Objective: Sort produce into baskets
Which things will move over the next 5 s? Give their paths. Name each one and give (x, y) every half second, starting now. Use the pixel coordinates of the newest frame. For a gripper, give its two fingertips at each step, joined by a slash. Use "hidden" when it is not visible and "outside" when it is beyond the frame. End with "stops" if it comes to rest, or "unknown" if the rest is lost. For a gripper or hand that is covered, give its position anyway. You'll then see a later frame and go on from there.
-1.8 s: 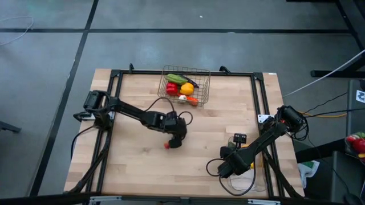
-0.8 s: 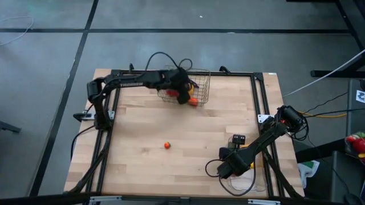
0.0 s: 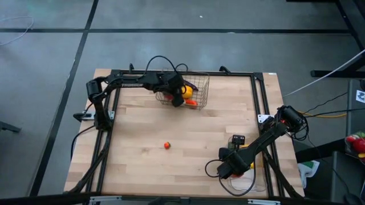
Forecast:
robot's left gripper: (175, 88)/(180, 96) (177, 87)/(182, 95) (178, 87)/(182, 98) (180, 84)/(185, 95) (180, 80)/(185, 90) (169, 90)/(172, 103) (156, 95)/(160, 110) (146, 108)/(151, 123) (147, 118)/(152, 132) (153, 123)/(157, 136) (160, 129)/(163, 142)
robot's right gripper: (235, 160)/(236, 145) (235, 160)/(236, 145) (235, 160)/(236, 145) (235, 160)/(236, 145) (231, 159)/(232, 143) (209, 149)/(210, 133) (180, 144)/(183, 128) (166, 150)/(167, 135) (163, 147)/(164, 136) (164, 149)/(165, 139) (166, 150)/(166, 140)

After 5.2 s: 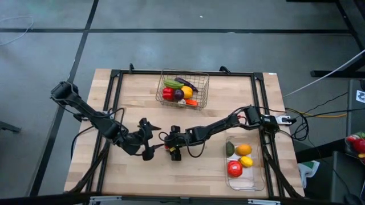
robot's left gripper: (161, 130)/(164, 143) (164, 133)/(164, 147) (153, 119)/(154, 132) (151, 114)/(151, 127) (150, 110)/(149, 124) (144, 108)/(144, 121) stops
robot's right gripper: (166, 150)/(166, 140) (166, 149)/(166, 142) (166, 148)/(166, 142) (169, 149)/(169, 143) (180, 153)/(179, 147) (203, 157)/(202, 150) (220, 160)/(218, 153) (231, 152)/(231, 145) (235, 152)/(235, 146) (233, 155)/(233, 148) (232, 155)/(232, 149)

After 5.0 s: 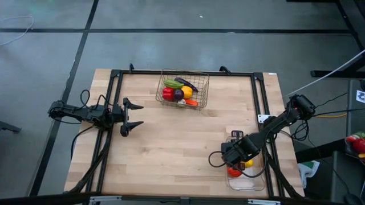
robot's right gripper: (232, 155)/(232, 149) (232, 155)/(232, 149) (230, 156)/(232, 147) (230, 161)/(231, 145) (228, 140)/(230, 124) (235, 135)/(232, 122) (233, 129)/(231, 121) (233, 127)/(231, 121) (231, 128)/(229, 122) (230, 122)/(229, 116) (229, 125)/(228, 119)

